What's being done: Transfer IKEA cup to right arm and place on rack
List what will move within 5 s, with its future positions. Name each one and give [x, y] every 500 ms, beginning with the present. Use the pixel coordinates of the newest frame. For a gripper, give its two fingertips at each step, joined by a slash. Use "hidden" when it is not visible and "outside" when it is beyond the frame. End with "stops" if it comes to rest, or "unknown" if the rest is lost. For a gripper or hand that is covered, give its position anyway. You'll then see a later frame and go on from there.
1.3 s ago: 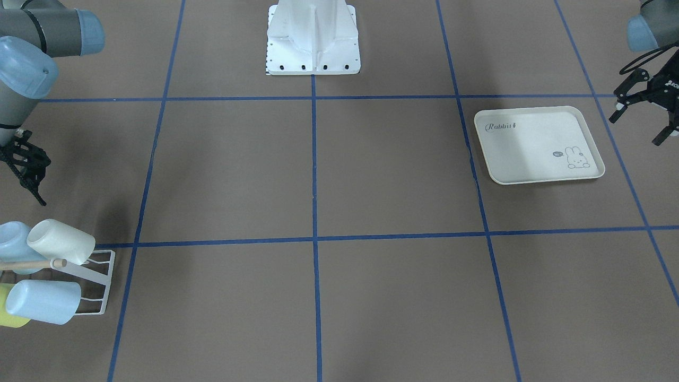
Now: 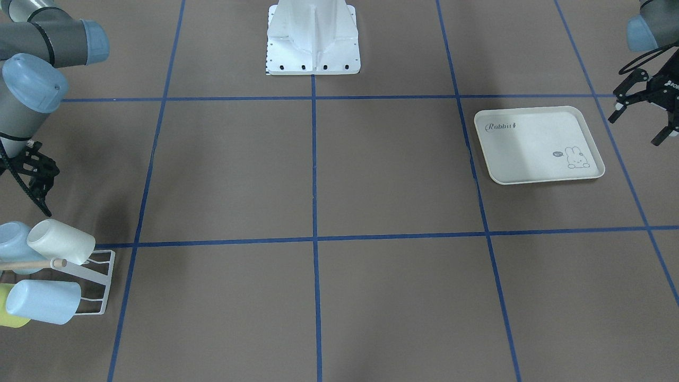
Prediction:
robot's left gripper: [653, 144]/[612, 123] [653, 143]/[612, 123] [653, 143]/[612, 123] [653, 143]/[612, 123] [653, 143]/[612, 123] [653, 144]/[613, 124] [654, 144]/[614, 124] [662, 140]/[620, 120] outside/[639, 122] outside outside

